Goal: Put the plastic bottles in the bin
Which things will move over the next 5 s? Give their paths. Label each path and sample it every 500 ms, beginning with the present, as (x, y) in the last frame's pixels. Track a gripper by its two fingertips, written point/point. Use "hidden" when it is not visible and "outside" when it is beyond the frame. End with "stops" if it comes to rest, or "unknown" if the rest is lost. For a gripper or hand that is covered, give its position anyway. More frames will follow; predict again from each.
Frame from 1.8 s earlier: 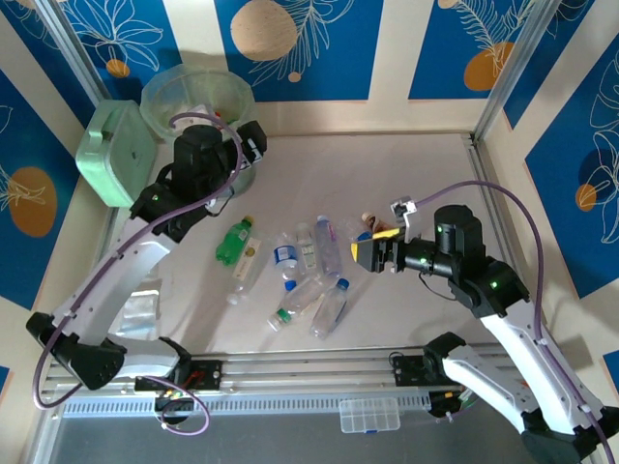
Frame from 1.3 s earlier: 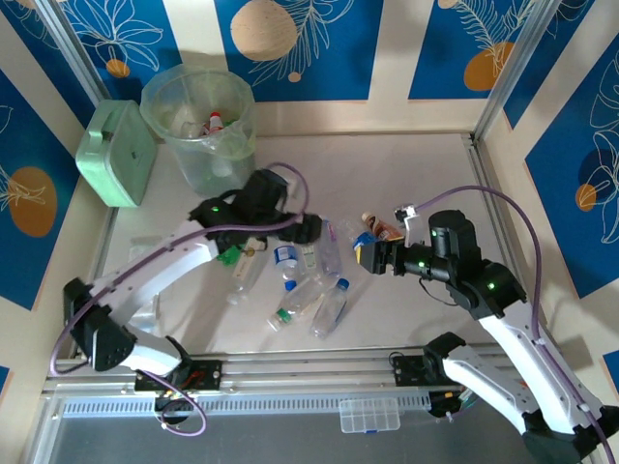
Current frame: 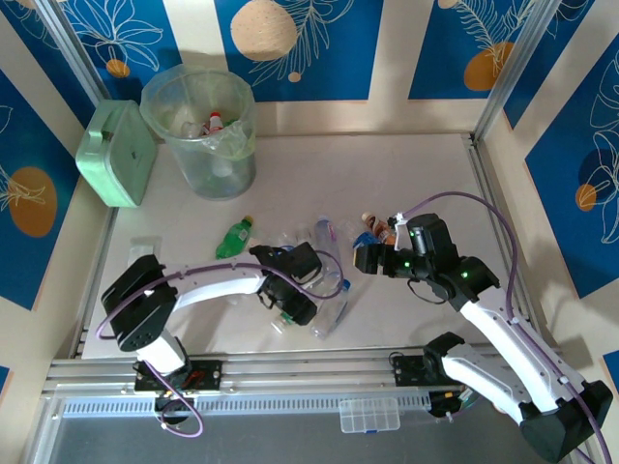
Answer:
clear bottle with green label: (301, 299) (301, 299) (299, 296) (296, 267) (282, 203) (256, 127) (216, 80) (191, 84) (188, 107) (191, 115) (194, 124)
robot's left gripper: (286, 299)/(305, 316) (292, 291)/(310, 307) (294, 290)/(308, 303) (297, 266)/(310, 280) (288, 208)/(304, 217) (255, 119)/(273, 116) (196, 77)/(210, 67) (176, 77)/(193, 68) (185, 117)/(200, 111) (177, 130)/(195, 120) (175, 128)/(202, 112)
robot's right gripper: (358, 256)/(381, 257) (357, 258)/(381, 259) (359, 257)/(382, 258) (359, 253)/(382, 254) (358, 241)/(379, 240) (361, 237)/(383, 234) (364, 241)/(387, 237) (359, 240)/(382, 238) (353, 238)/(376, 237) stops

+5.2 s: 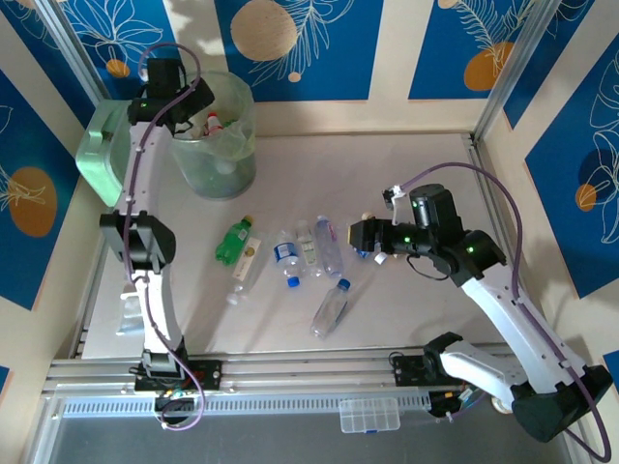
clear bottle with blue cap: (330, 309) (330, 309) (330, 309) (330, 309) (329, 309) (328, 309) (326, 308) (325, 307) (319, 288) (304, 243) (289, 199)
robot's left gripper: (172, 114)/(201, 95) (179, 111)/(206, 88) (244, 158)/(262, 135) (294, 221)/(320, 214) (309, 285)/(337, 304) (319, 292)/(345, 315) (307, 297)/(328, 321) (307, 299)/(326, 322) (316, 297)/(327, 314) (319, 292)/(328, 306) (308, 231)/(319, 240)
robot's right gripper: (351, 233)/(375, 233) (359, 233)/(382, 231) (361, 244)/(383, 243) (365, 246)/(388, 247) (384, 240)/(409, 244) (392, 240)/(418, 244) (395, 243)/(420, 247) (395, 245)/(420, 249) (393, 246)/(417, 250) (395, 245)/(419, 248) (400, 239)/(426, 242)

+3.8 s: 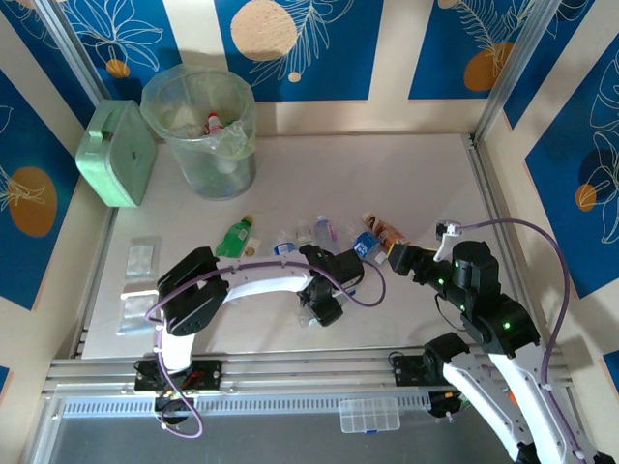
clear bottle with blue cap: (325, 305) (310, 261) (295, 217) (280, 172) (243, 150) (206, 128) (196, 125) (204, 135) (212, 145) stops
robot's left gripper: (312, 297)/(326, 317) (317, 298)/(326, 313) (323, 266)/(331, 278) (274, 178)/(287, 181) (201, 110)/(209, 102) (190, 104)/(198, 96) (195, 122)/(203, 116) (189, 133)/(205, 120) (181, 126)/(204, 108) (190, 105)/(221, 91) (257, 187)/(288, 191)
robot's right gripper: (394, 245)/(419, 249) (393, 246)/(418, 249) (400, 240)/(425, 243) (400, 239)/(425, 242) (395, 236)/(420, 238) (396, 236)/(421, 238) (391, 236)/(416, 239) (390, 235)/(415, 239) (390, 233)/(415, 236) (388, 230)/(413, 232) (381, 234)/(404, 235)

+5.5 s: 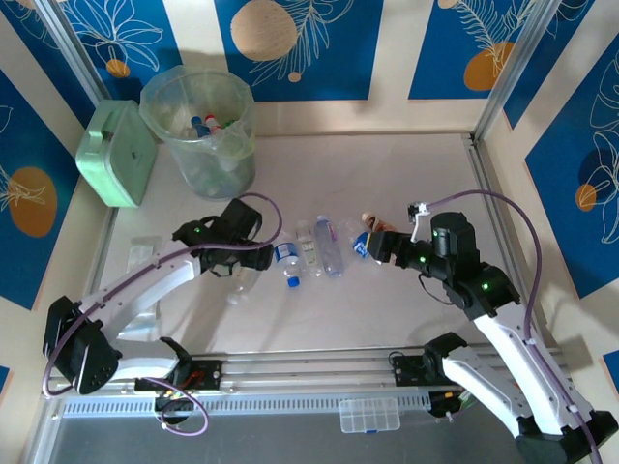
tall clear bottle with white cap: (249, 267) (249, 267) (249, 267) (250, 261) (259, 252) (305, 239) (316, 234) (318, 235) (319, 241) (320, 250) (322, 247)
robot's left gripper: (234, 248)/(264, 255) (224, 271)/(256, 275) (233, 275)/(258, 277) (239, 276)/(258, 276) (247, 263)/(265, 264) (297, 251)/(304, 256) (316, 249)/(314, 252) (320, 247)/(317, 253) (319, 242)/(319, 253) (324, 243)/(323, 253) (323, 248)/(322, 256)
robot's right gripper: (370, 238)/(392, 239) (365, 238)/(387, 240) (366, 242)/(388, 243) (366, 241)/(388, 243) (363, 241)/(384, 243) (341, 232)/(355, 226) (325, 217)/(331, 214) (325, 216)/(329, 214) (326, 221)/(329, 220) (326, 232)/(328, 230) (325, 238)/(332, 232)

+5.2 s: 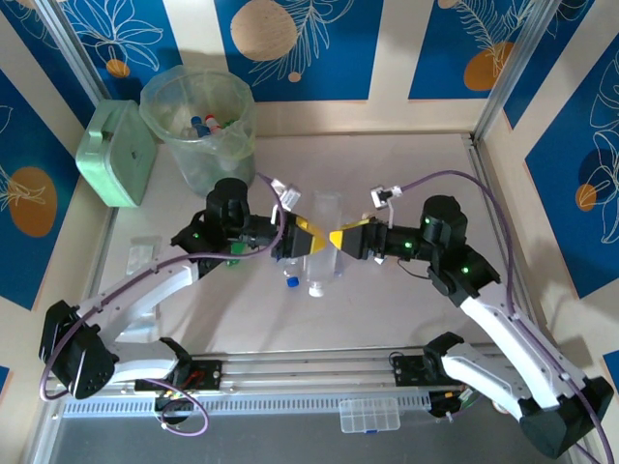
tall clear bottle with white cap: (322, 242) (280, 147) (206, 92) (202, 98) (198, 103) (205, 108) (211, 112) stops
robot's left gripper: (321, 234)/(324, 241) (272, 148)/(283, 147) (199, 99)/(206, 86) (193, 102)/(196, 87) (202, 120)/(206, 97) (198, 119)/(204, 86) (186, 103)/(211, 77) (243, 175)/(279, 170) (217, 233)/(252, 228) (218, 253)/(249, 244) (228, 250)/(245, 245)
robot's right gripper: (331, 234)/(341, 229) (347, 232)/(362, 223) (357, 228)/(375, 219) (357, 227)/(376, 219) (356, 223)/(376, 218) (355, 223)/(375, 218) (357, 224)/(376, 218) (362, 235)/(380, 227) (359, 242)/(375, 235) (355, 246)/(371, 240) (354, 248)/(369, 241)

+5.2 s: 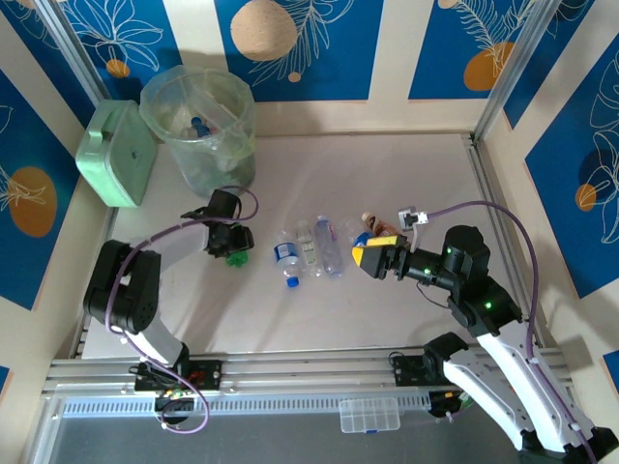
green bottle: (236, 242) (273, 233) (307, 238) (320, 248) (322, 252) (324, 258) (325, 259) (325, 258) (297, 223) (251, 165) (215, 118)
robot's left gripper: (230, 249)/(247, 244) (264, 219)/(279, 221) (314, 242)/(320, 253) (326, 249)/(329, 260) (326, 246)/(331, 266) (323, 248)/(329, 270) (330, 254)/(334, 271) (331, 256)/(334, 269) (332, 248)/(336, 261) (296, 173)/(310, 178) (200, 118)/(215, 108)
robot's right gripper: (354, 248)/(369, 241) (349, 242)/(364, 238) (340, 219)/(352, 215) (329, 212)/(336, 210) (331, 213)/(335, 211) (336, 217)/(339, 216) (336, 221)/(339, 220) (337, 222)/(340, 220) (343, 224)/(354, 218) (351, 226)/(362, 218) (354, 232)/(365, 225)

